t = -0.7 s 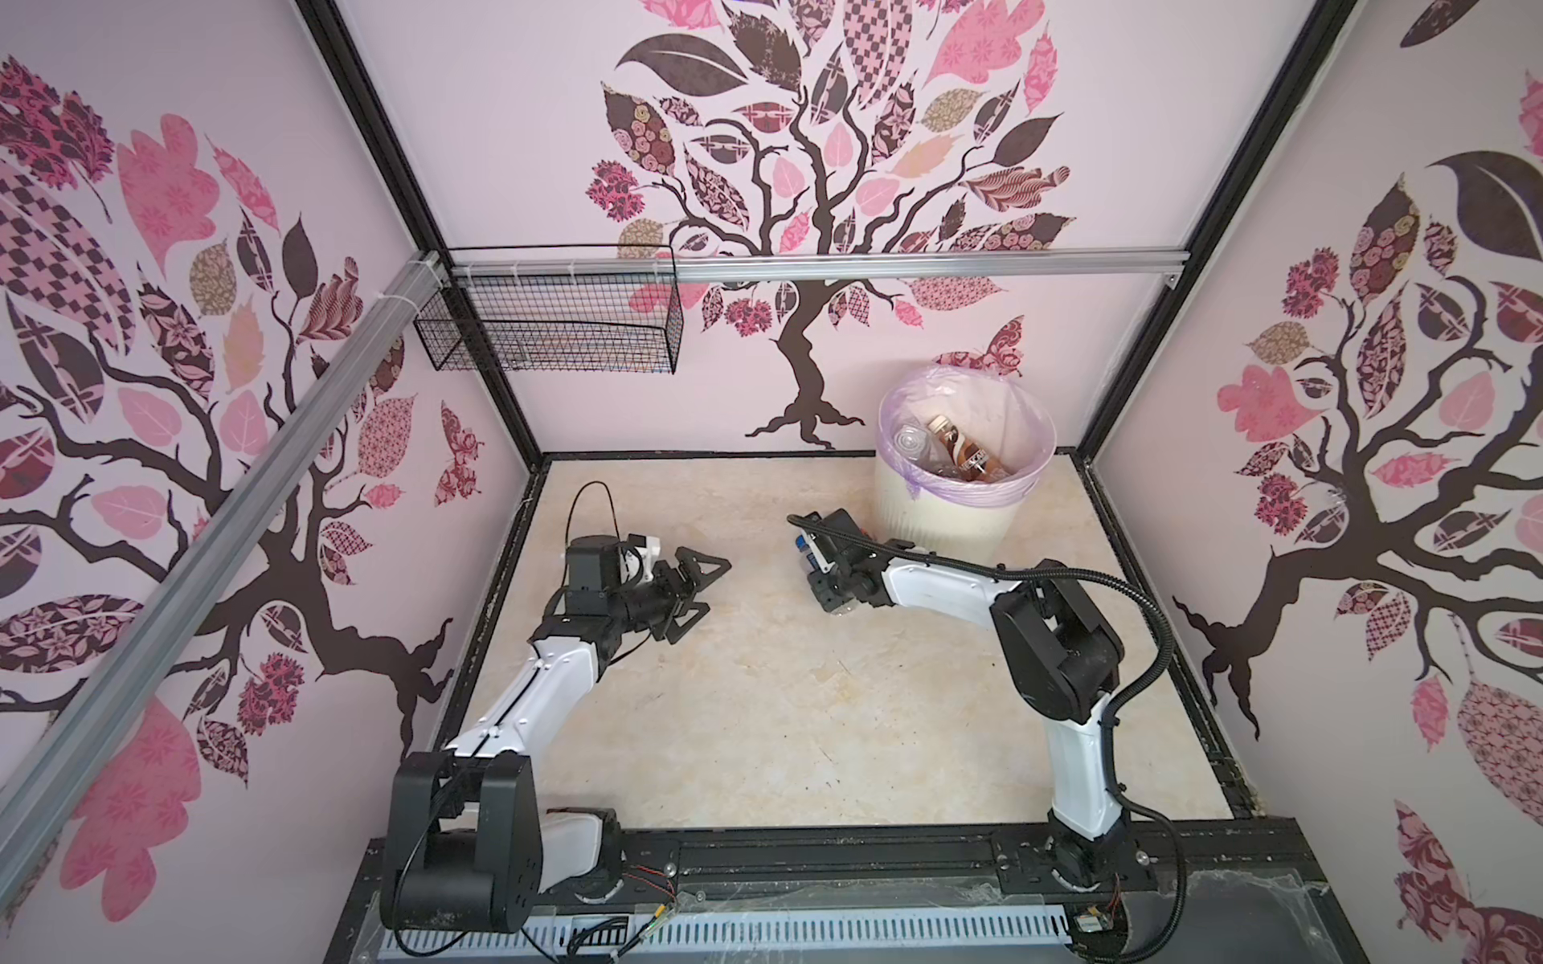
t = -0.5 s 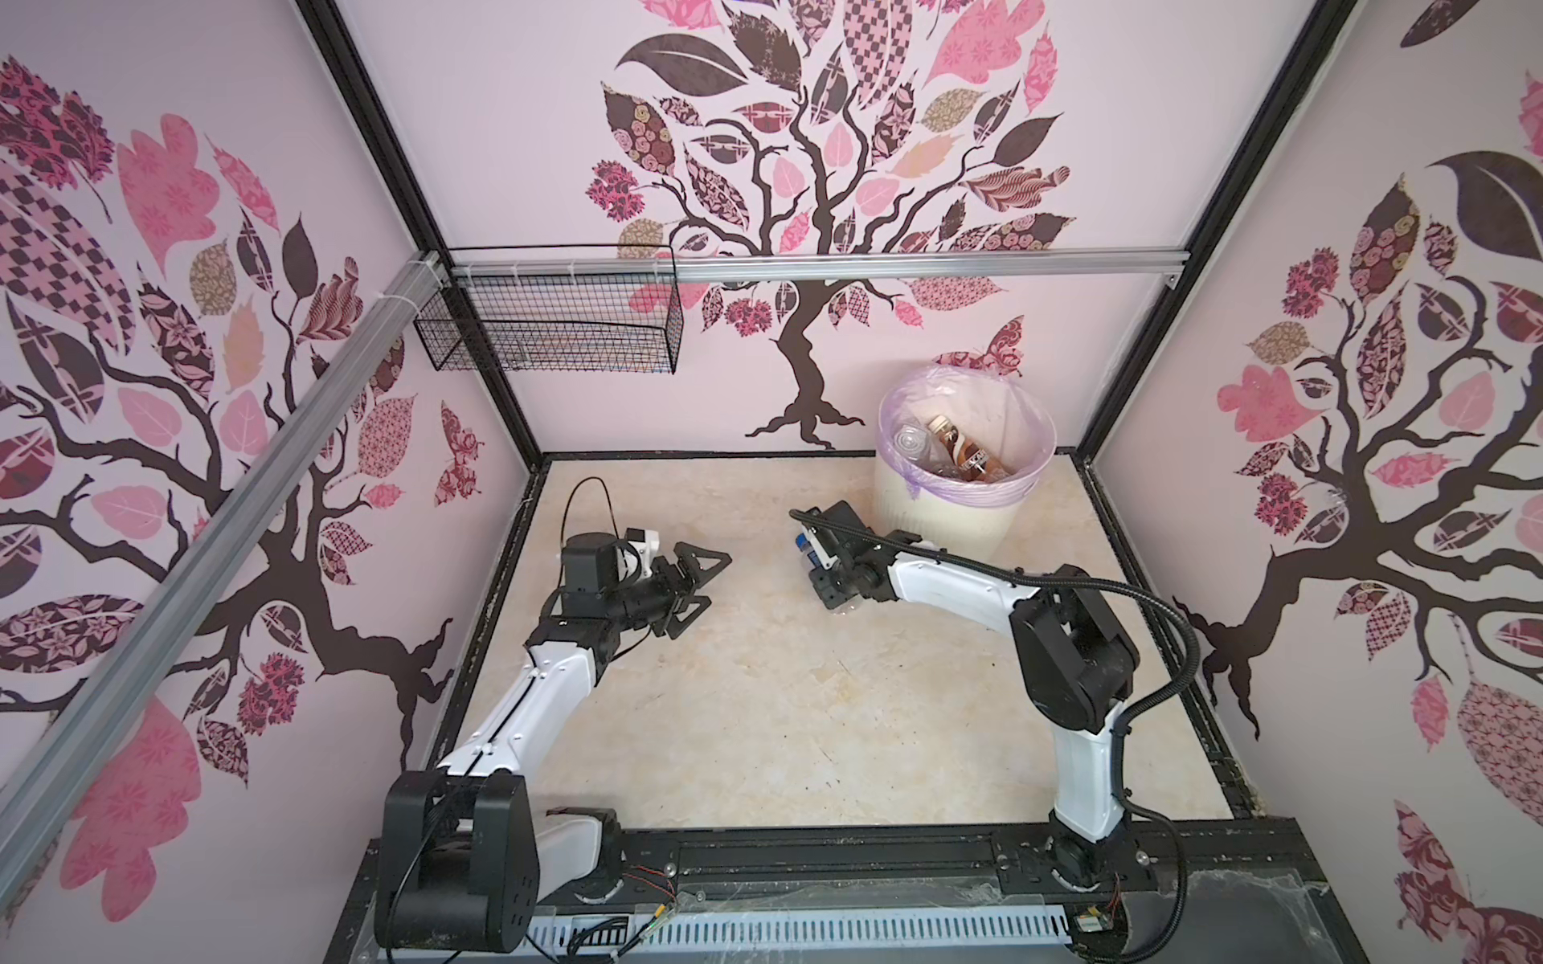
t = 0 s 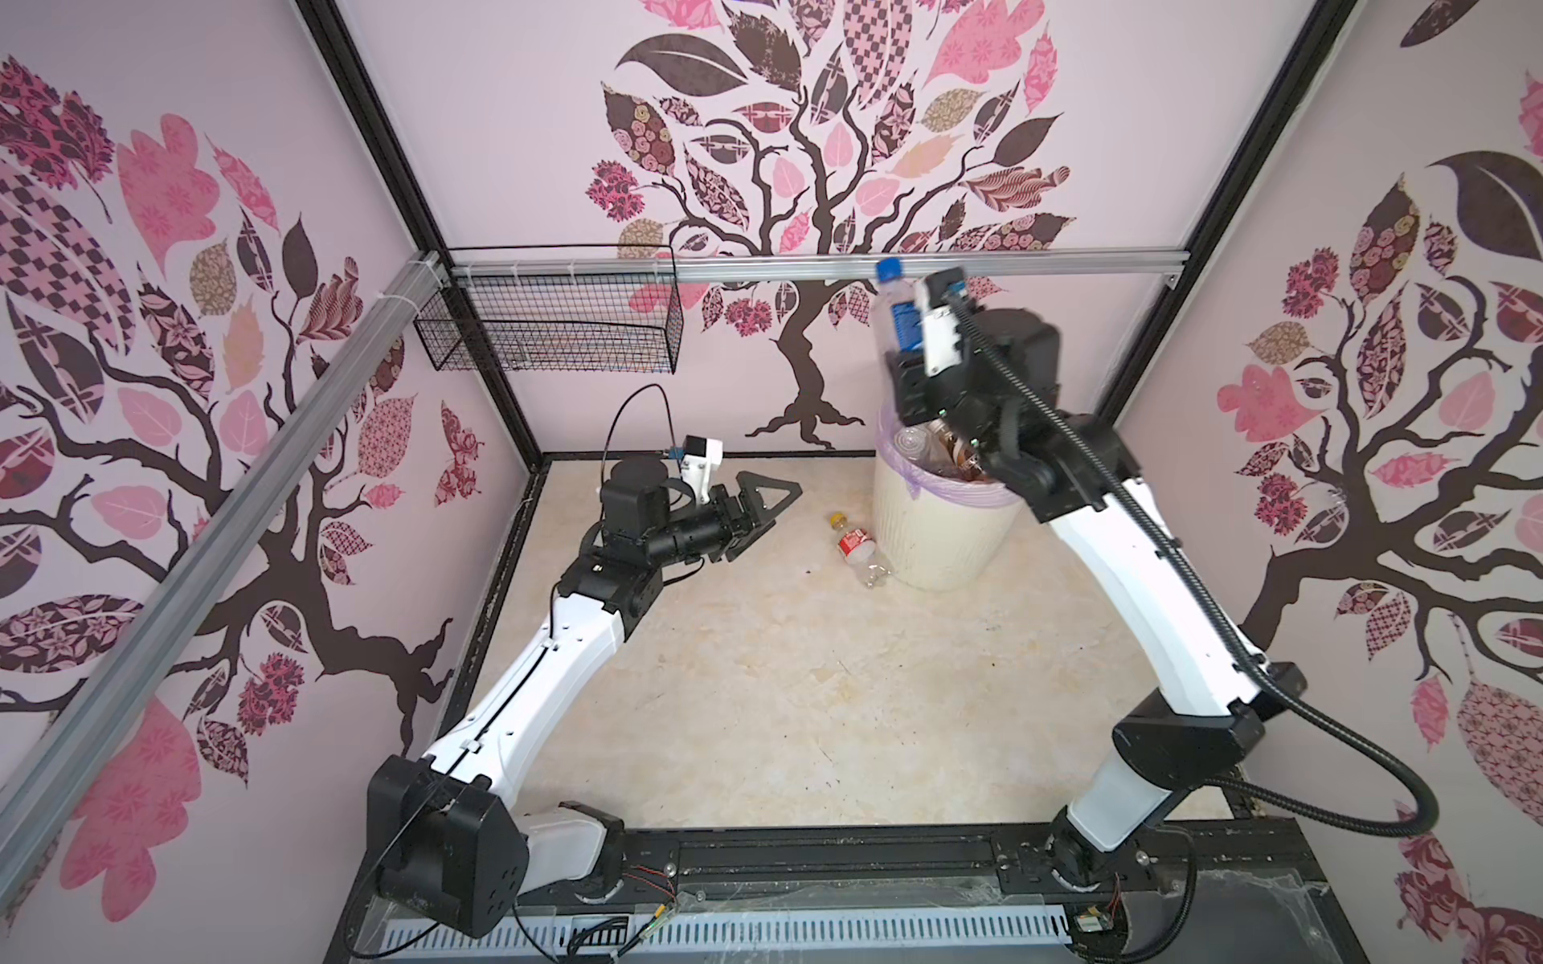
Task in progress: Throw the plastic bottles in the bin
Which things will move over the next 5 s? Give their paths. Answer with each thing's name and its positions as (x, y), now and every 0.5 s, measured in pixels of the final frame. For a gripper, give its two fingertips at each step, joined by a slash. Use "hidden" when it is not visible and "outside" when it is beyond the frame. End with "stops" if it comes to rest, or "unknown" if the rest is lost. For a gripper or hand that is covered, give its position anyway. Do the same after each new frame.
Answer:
blue-label plastic bottle: (909, 337) (936, 403) (956, 457) hidden (955, 458) stops
red-label bottle with yellow cap: (858, 549) (858, 549) (858, 549) (858, 549) hidden hidden (858, 549) hidden hidden (810, 506) (929, 397)
robot's left gripper: (775, 519)/(800, 491) (788, 513)/(816, 487) (787, 529)/(815, 502) (768, 542)/(793, 513) (717, 579)/(731, 541) (714, 587)/(726, 547) (716, 591)/(728, 551) (716, 591)/(729, 551) (716, 590)/(728, 550) (724, 587)/(737, 548) (773, 496)/(795, 463)
robot's right gripper: (889, 357)/(924, 347) (972, 377)/(1032, 373) (964, 383)/(1036, 382) (865, 428)/(935, 408) (795, 527)/(850, 496) (807, 570)/(852, 540) (835, 557)/(881, 531) (842, 566)/(884, 542) (848, 567)/(875, 552) (815, 574)/(842, 557) (858, 394)/(897, 382)

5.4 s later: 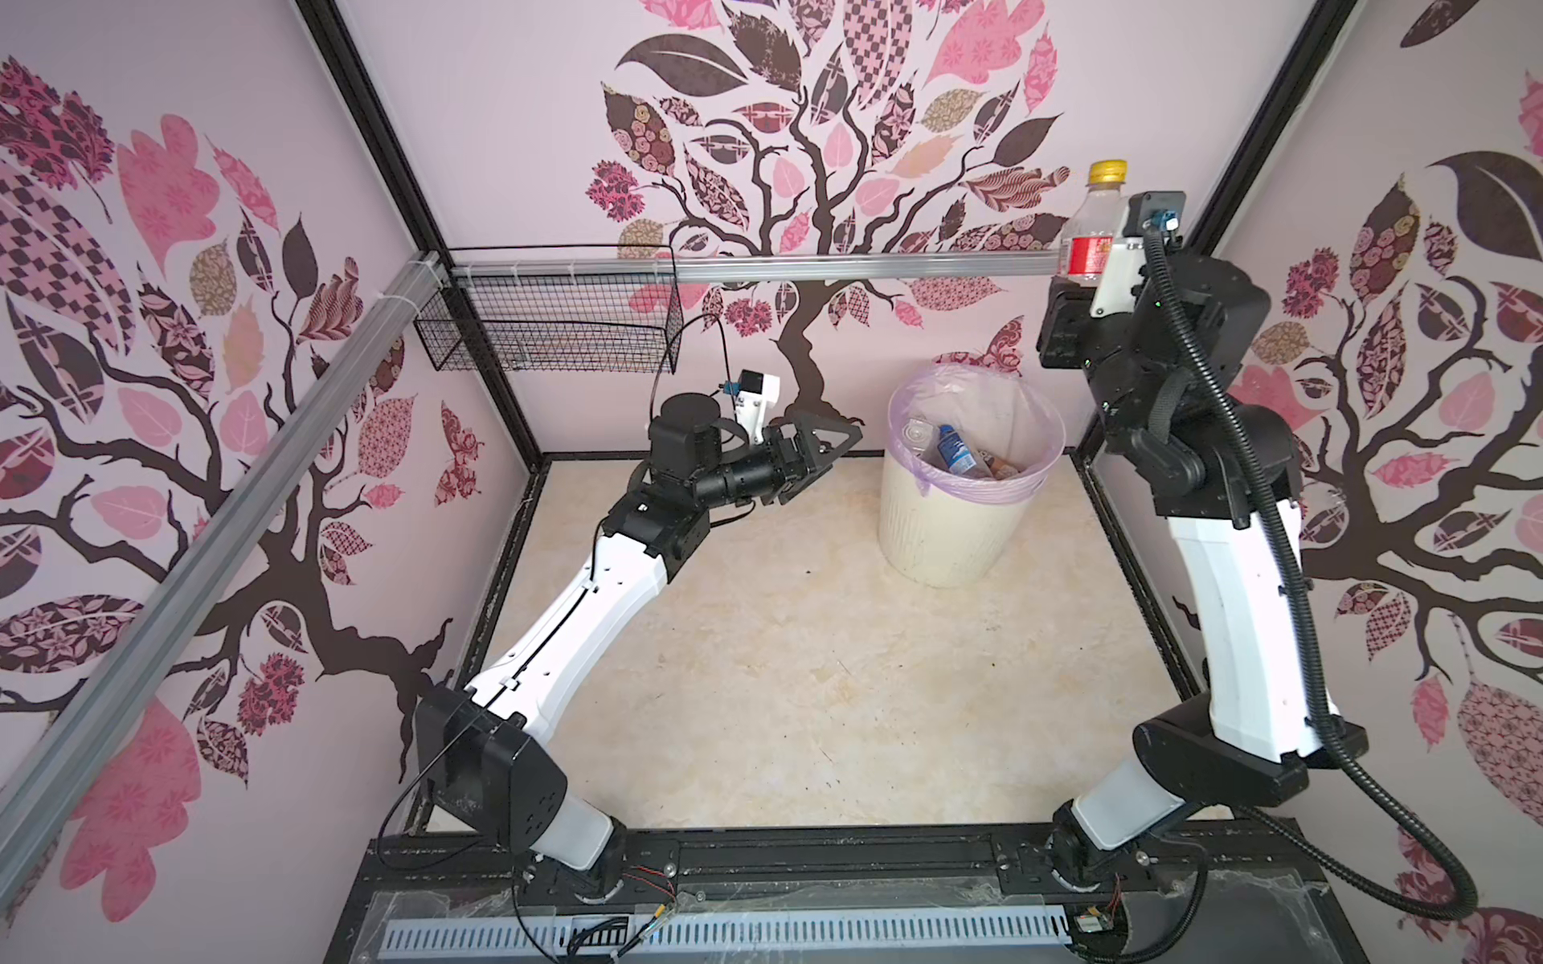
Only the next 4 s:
red-label bottle with yellow cap: (1087, 251) (1033, 352) (979, 453) stops
robot's left gripper: (830, 461)/(858, 433) (824, 481)/(854, 454) (823, 489)/(854, 463) (766, 476)/(815, 472) (614, 517)/(679, 503) (565, 592)/(624, 575) (588, 589)/(645, 578) stops
robot's right gripper: (1048, 285)/(1104, 285) (964, 399)/(1033, 391) (987, 360)/(1065, 357) (1001, 442)/(1077, 443) (995, 542)/(1063, 552) (1000, 595)/(1063, 610) (1001, 586)/(1064, 599) (998, 590)/(1061, 601) (995, 574)/(1057, 585)

